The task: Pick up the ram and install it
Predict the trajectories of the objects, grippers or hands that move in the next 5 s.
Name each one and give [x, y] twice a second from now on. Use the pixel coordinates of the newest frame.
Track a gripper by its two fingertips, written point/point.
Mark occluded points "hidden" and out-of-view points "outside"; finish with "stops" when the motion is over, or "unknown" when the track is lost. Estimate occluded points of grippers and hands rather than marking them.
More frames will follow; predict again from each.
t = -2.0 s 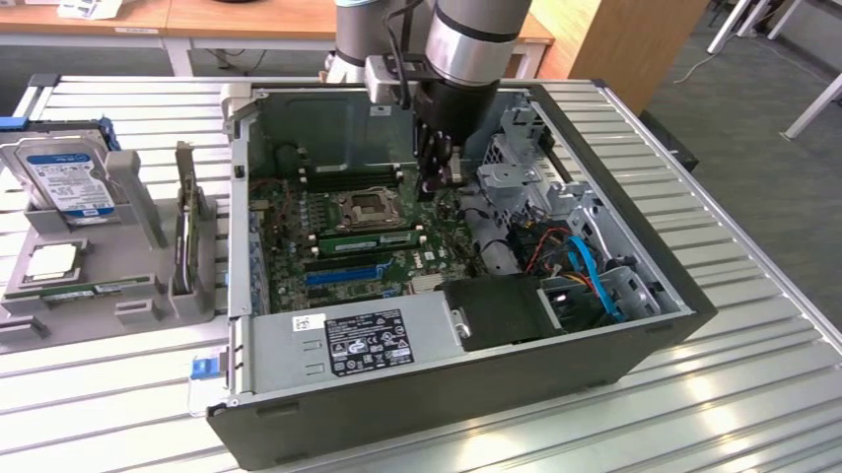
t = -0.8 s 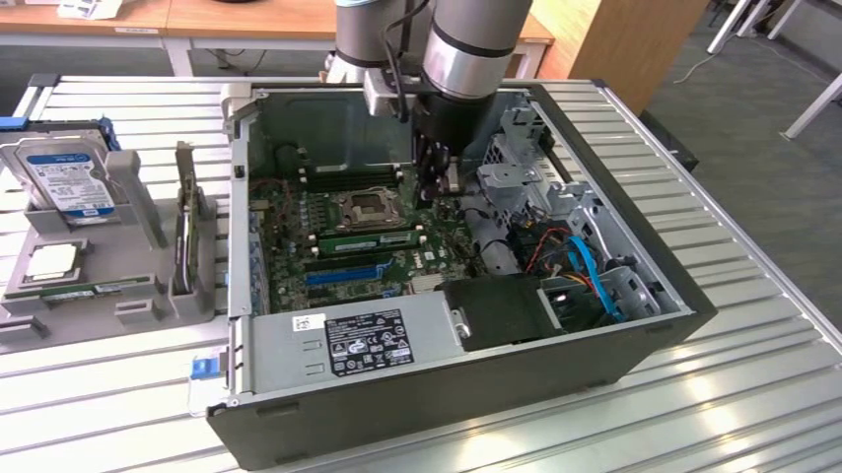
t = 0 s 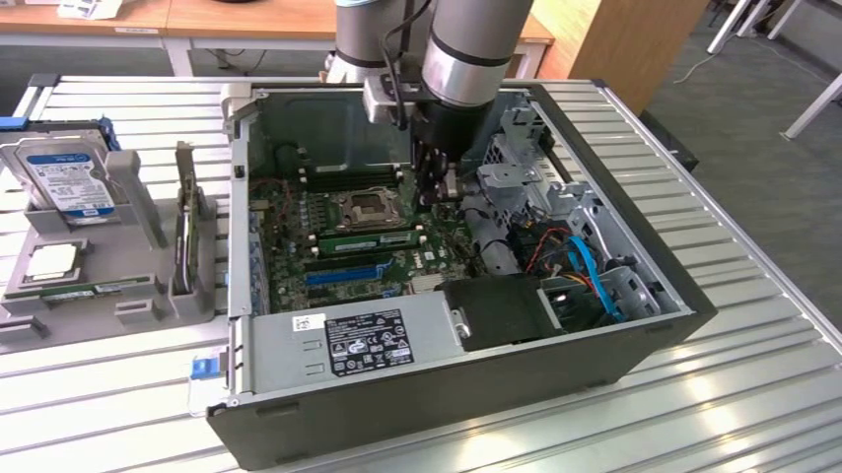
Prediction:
gripper: [419, 211]/[419, 212] [418, 214]/[418, 214] [418, 217]/[418, 217] [417, 220]/[417, 220] [416, 223]/[416, 223] stops

